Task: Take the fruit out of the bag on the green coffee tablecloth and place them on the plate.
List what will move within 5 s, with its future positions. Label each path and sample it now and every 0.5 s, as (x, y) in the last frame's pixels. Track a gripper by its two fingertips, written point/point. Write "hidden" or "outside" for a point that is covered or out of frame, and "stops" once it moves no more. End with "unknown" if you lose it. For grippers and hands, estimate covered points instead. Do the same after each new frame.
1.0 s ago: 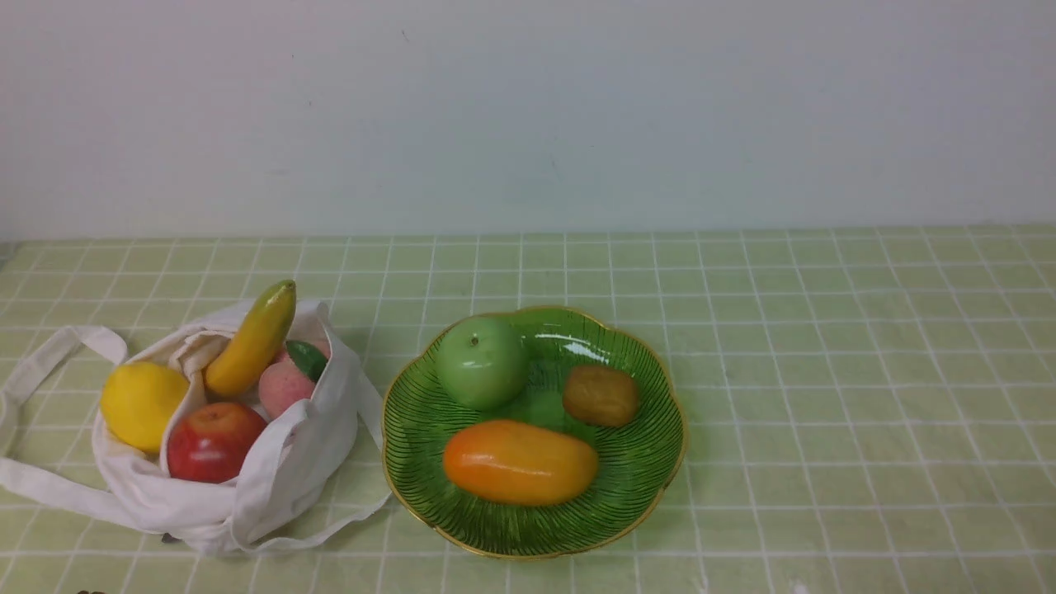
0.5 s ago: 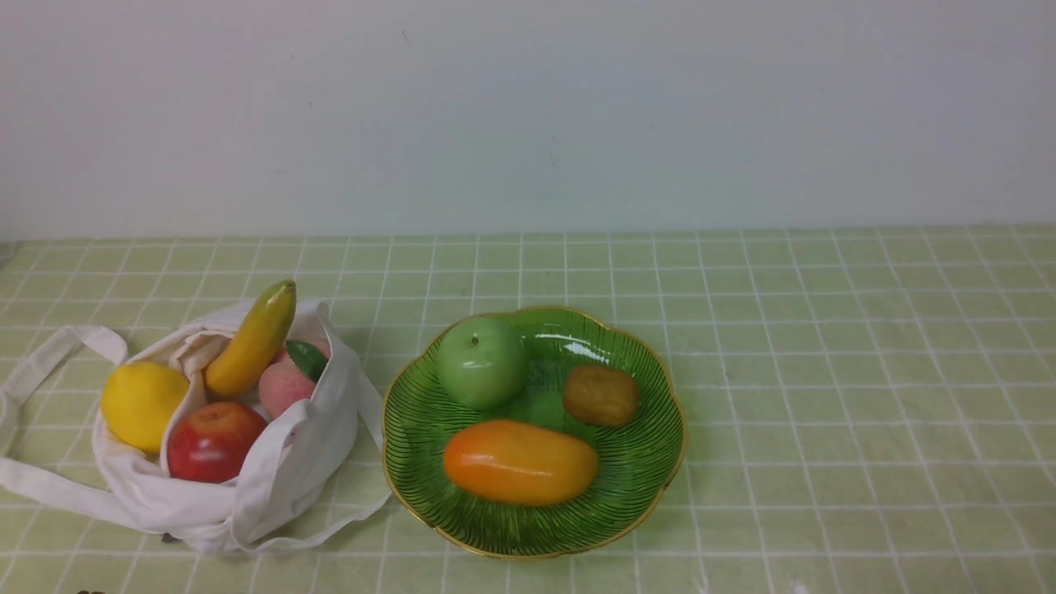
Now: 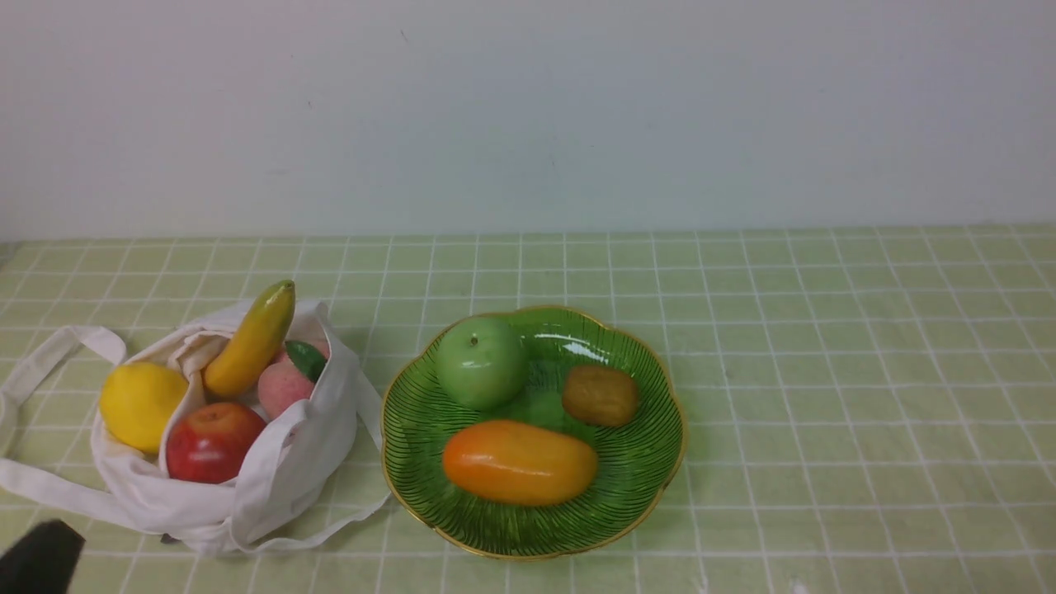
yellow banana: (249, 346) (249, 346) (249, 346) (249, 346) (247, 346) (246, 345) (246, 342) (331, 282) (497, 342) (513, 423) (515, 426)
yellow lemon: (145, 406) (145, 406) (145, 406) (145, 406) (145, 406) (151, 403) (162, 398) (172, 403) stops
pink peach: (294, 383) (294, 383) (294, 383) (294, 383) (293, 384) (299, 389) (310, 393) (315, 401) stops
green apple: (482, 361) (482, 361) (482, 361) (482, 361) (482, 361) (482, 361) (482, 361) (483, 360) (489, 354) (499, 351) (510, 358)
orange mango: (520, 462) (520, 462) (520, 462) (520, 462) (520, 462) (520, 462) (520, 462) (519, 461) (518, 463) (521, 483) (525, 488)
brown kiwi: (601, 396) (601, 396) (601, 396) (601, 396) (601, 396) (601, 396) (601, 396) (601, 396) (604, 399) (619, 411) (619, 411)
robot's left gripper: (71, 546)/(71, 546) outside (185, 300)/(195, 305) (199, 263)/(286, 293) (227, 294)/(306, 323) (244, 280)/(279, 293) (254, 309)/(291, 319) (337, 221)/(375, 233) (502, 304)/(539, 324) (501, 331)/(556, 360) (483, 183)/(494, 188)

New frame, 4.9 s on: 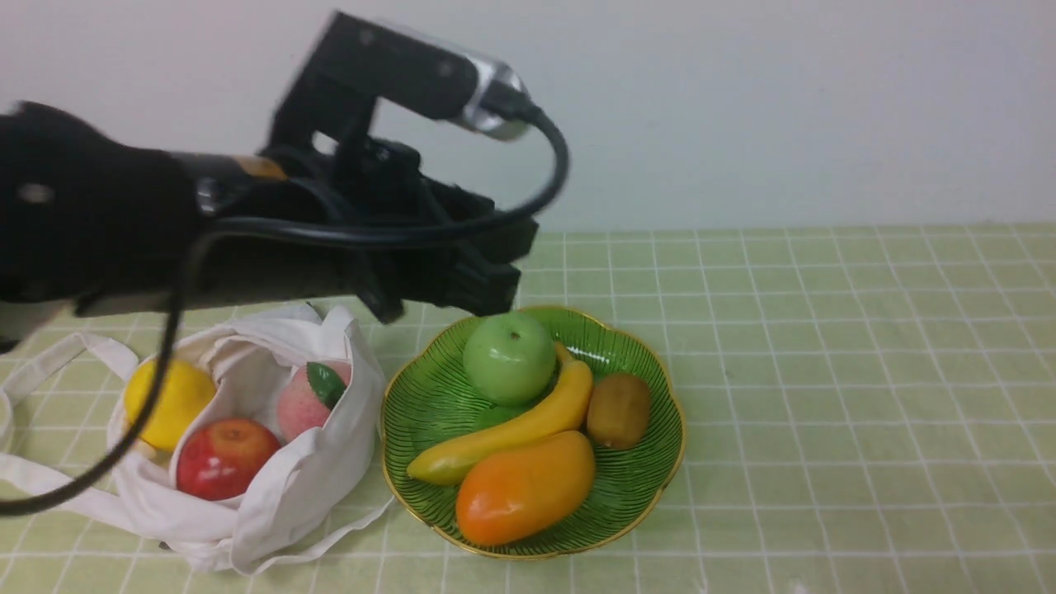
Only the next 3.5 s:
robot's left gripper: (500, 230)/(541, 253) (284, 229)/(284, 229) (222, 269)/(222, 269) (120, 328)/(120, 328) (64, 581)/(64, 581) outside stops

